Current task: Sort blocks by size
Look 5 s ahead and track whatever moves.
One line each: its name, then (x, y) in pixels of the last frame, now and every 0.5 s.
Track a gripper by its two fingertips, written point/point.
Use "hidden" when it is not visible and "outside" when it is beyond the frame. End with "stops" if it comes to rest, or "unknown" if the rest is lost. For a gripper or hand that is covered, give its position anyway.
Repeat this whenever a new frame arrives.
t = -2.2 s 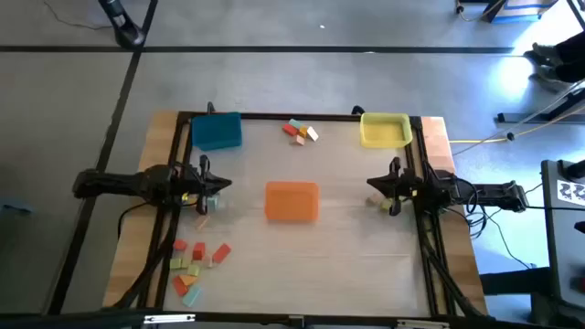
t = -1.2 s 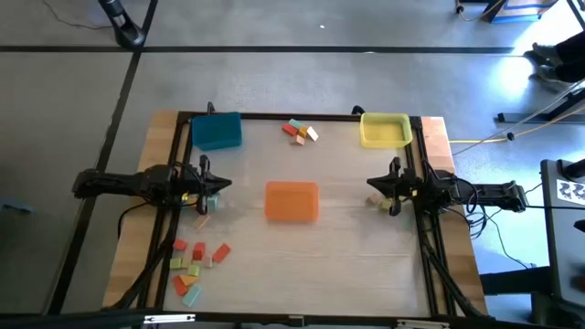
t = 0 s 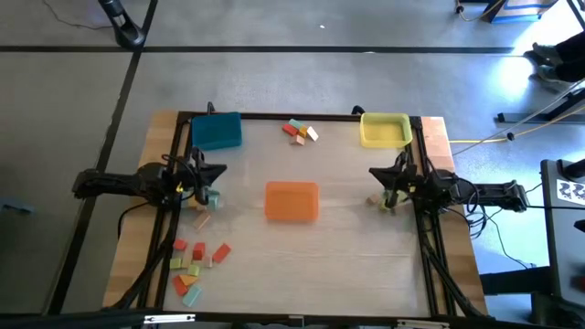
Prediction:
robot's right gripper: (369, 170)/(370, 169) (368, 169)/(368, 168) (371, 184)/(371, 183) (374, 199)/(378, 189) (375, 203)/(375, 185) (376, 205)/(376, 187) (376, 208)/(376, 191) (373, 205)/(372, 194) (368, 203)/(368, 195) (358, 186)/(360, 179) (369, 132)/(374, 126)

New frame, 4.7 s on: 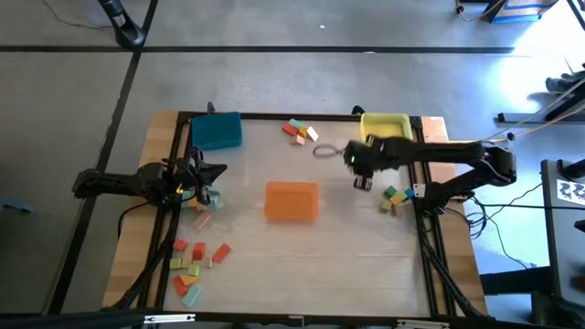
robot's left gripper: (226, 167)/(226, 167) (226, 167)/(226, 167) (226, 167)/(226, 167) (226, 167)/(226, 167) (226, 167)/(226, 167) (231, 156)/(233, 164) (228, 167)/(231, 178) (211, 198)/(214, 207) (203, 203)/(206, 213) (201, 201)/(204, 212) (208, 207)/(210, 217)
robot's right gripper: (360, 166)/(362, 158) (378, 120)/(384, 116) (381, 122)/(388, 118) (378, 123)/(390, 116) (340, 128)/(348, 116) (318, 160)/(322, 144) (316, 165)/(320, 150) stops

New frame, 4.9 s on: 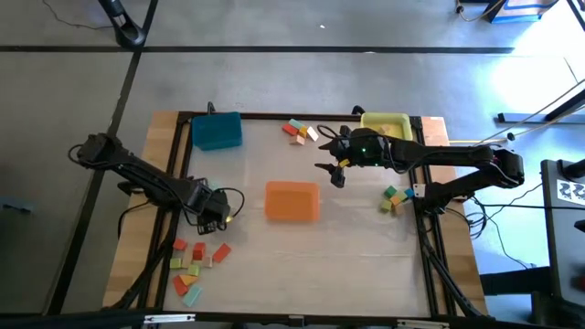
small wooden cube: hidden hidden hidden hidden hidden hidden hidden hidden (263, 173) (274, 171) (285, 169)
robot's left gripper: (208, 205)/(210, 215) (208, 208)/(210, 217) (208, 205)/(212, 215) (209, 202)/(214, 212) (205, 206)/(208, 217) (200, 211)/(201, 223) (200, 216)/(201, 223) (224, 203)/(225, 211) (256, 174)/(257, 181) (281, 168)/(282, 174) (289, 170)/(289, 175)
robot's right gripper: (316, 164)/(319, 148) (316, 164)/(319, 149) (317, 167)/(321, 152) (317, 167)/(321, 152) (317, 167)/(321, 152) (317, 167)/(321, 152) (317, 167)/(321, 152) (316, 165)/(320, 149) (295, 179)/(294, 162) (284, 182)/(286, 165) (276, 180)/(278, 164)

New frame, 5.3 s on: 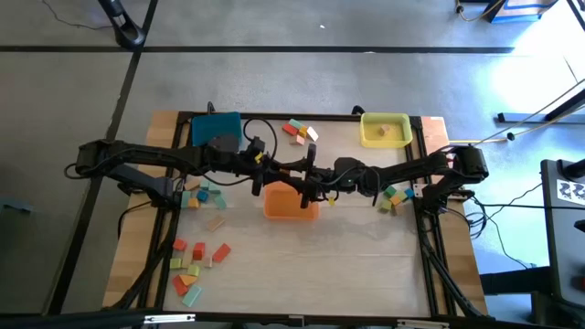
small wooden cube: (285, 170) (295, 165) (321, 143) hidden hidden hidden hidden hidden (369, 136) stops
robot's left gripper: (288, 170)/(289, 175) (270, 151)/(273, 160) (243, 154)/(249, 163) (244, 165)/(250, 173) stops
robot's right gripper: (277, 177)/(278, 168) (285, 172)/(287, 163) (329, 135)/(333, 128) (366, 120)/(371, 115) (372, 127)/(379, 123) (370, 132)/(381, 125) (369, 165)/(379, 154) (375, 196)/(383, 183) (382, 213)/(388, 200) (383, 214)/(387, 203) (378, 211)/(381, 204)

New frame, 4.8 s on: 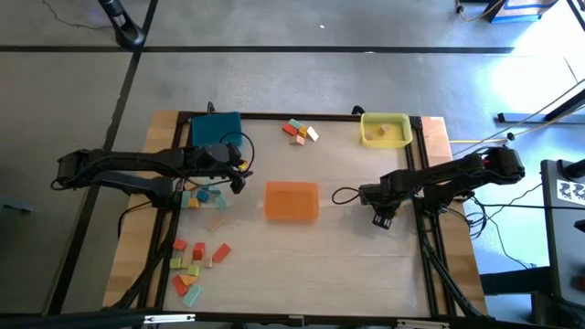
robot's right gripper: (383, 212)/(386, 206) (365, 193)/(367, 186) (364, 141)/(369, 135) (375, 123)/(381, 119) (374, 124)/(384, 119) (357, 122)/(371, 114) (324, 135)/(331, 123) (312, 138)/(318, 126) (308, 137)/(314, 127) (308, 137)/(312, 130) (310, 132)/(313, 127)

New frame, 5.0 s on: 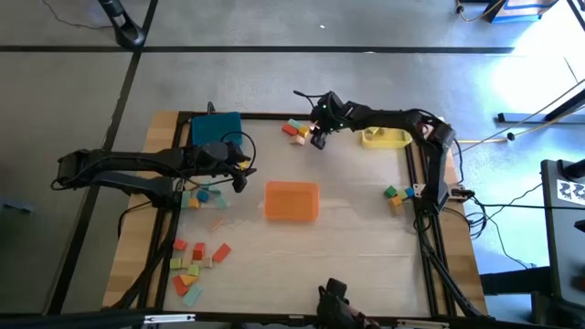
pale rectangular wooden block: (312, 133) (302, 148) (292, 191) (292, 196) stops
robot's left gripper: (251, 160)/(256, 169) (251, 160)/(256, 169) (251, 160)/(256, 169) (252, 159)/(257, 168) (252, 159)/(257, 168) (252, 161)/(256, 172) (236, 180)/(235, 193) (235, 179)/(234, 191) (229, 190)/(222, 200) (225, 198)/(217, 207) (227, 199)/(218, 206)
robot's right gripper: (310, 132)/(313, 127) (299, 156)/(301, 149) (289, 196)/(289, 188) (289, 202)/(288, 194) (288, 204)/(288, 194) (300, 202)/(299, 184) (310, 202)/(311, 184) stops

